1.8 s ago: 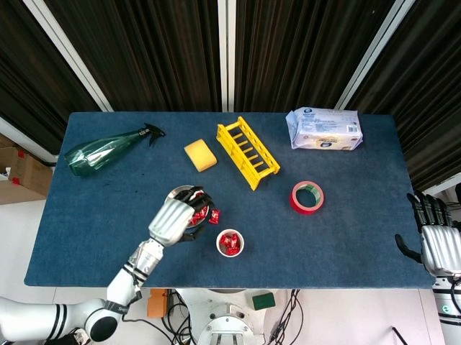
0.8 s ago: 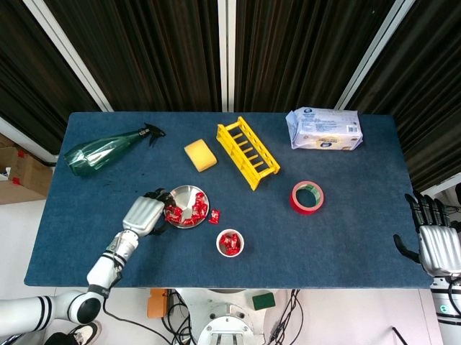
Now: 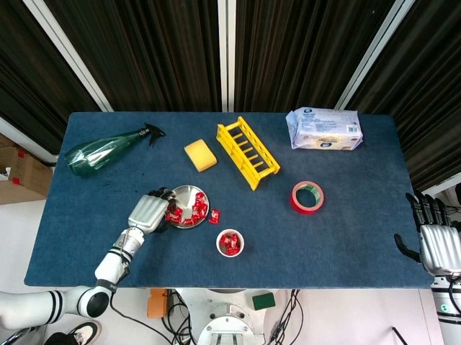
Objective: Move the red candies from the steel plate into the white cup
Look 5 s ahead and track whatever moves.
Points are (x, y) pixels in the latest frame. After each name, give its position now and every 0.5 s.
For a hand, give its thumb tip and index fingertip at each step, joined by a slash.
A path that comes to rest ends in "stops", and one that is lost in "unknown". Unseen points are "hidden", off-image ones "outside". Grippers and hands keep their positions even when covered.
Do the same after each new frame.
red wrapped candy: (173, 216) (173, 216) (174, 216) (180, 217) (207, 227) (228, 239) stops
left robot hand: (169, 222)/(171, 211) (169, 222)/(171, 211) (170, 221)/(172, 211) (177, 221)/(180, 212) (202, 229)/(208, 220) (226, 244)/(231, 233) (222, 240)/(230, 228) (190, 221)/(196, 205) (173, 214)/(180, 198) (171, 214)/(178, 200) (171, 213)/(177, 201)

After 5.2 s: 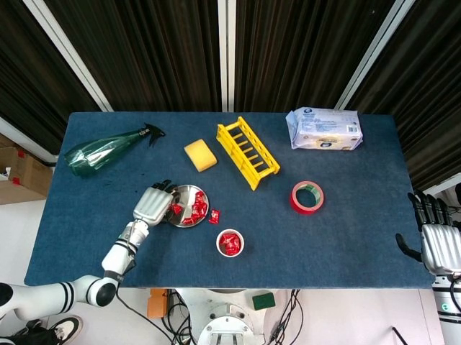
red wrapped candy: (174, 208) (176, 209) (182, 210) (205, 231) (225, 242) (230, 243) stops
left robot hand: (171, 213)/(176, 201) (174, 213)/(176, 204) (180, 213)/(182, 205) (202, 234)/(207, 225) (223, 247)/(229, 239) (229, 248)/(236, 238) (224, 243)/(234, 227) (200, 214)/(209, 195) (184, 206)/(192, 190) (194, 211)/(204, 195) (202, 219)/(213, 203)

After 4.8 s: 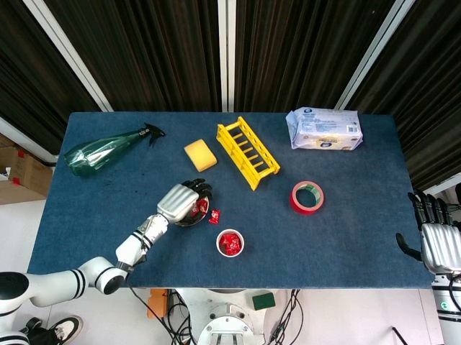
red wrapped candy: (214, 216) (214, 216) (214, 216) (214, 217) (213, 217) (211, 220) (206, 217) (201, 224) (210, 242) (221, 246) (226, 242)
left robot hand: (199, 215)/(210, 199) (207, 225)/(218, 208) (207, 224)/(218, 209) (208, 224)/(217, 209) (208, 224)/(216, 211) (208, 225)/(213, 214) (202, 222)/(208, 210) (197, 229)/(202, 217) (205, 247)/(210, 235) (216, 250)/(221, 238) (221, 247)/(226, 235)
right robot hand: (398, 234)/(409, 193) (399, 234)/(411, 193) (402, 234)/(416, 194) (402, 235)/(416, 195) (402, 235)/(416, 194) (402, 234)/(416, 194) (401, 234)/(414, 194) (402, 233)/(415, 192) (407, 231)/(423, 191) stops

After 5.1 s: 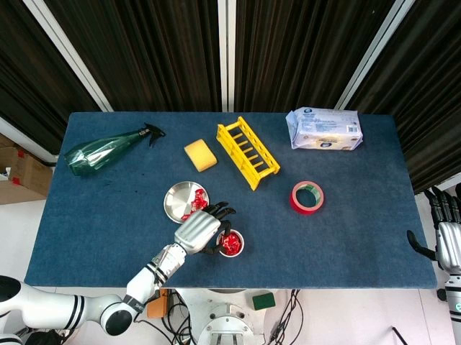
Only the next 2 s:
left robot hand: (221, 247)/(227, 234) (222, 247)/(230, 232) (213, 240)/(223, 221) (165, 229)/(169, 202) (112, 229)/(108, 193)

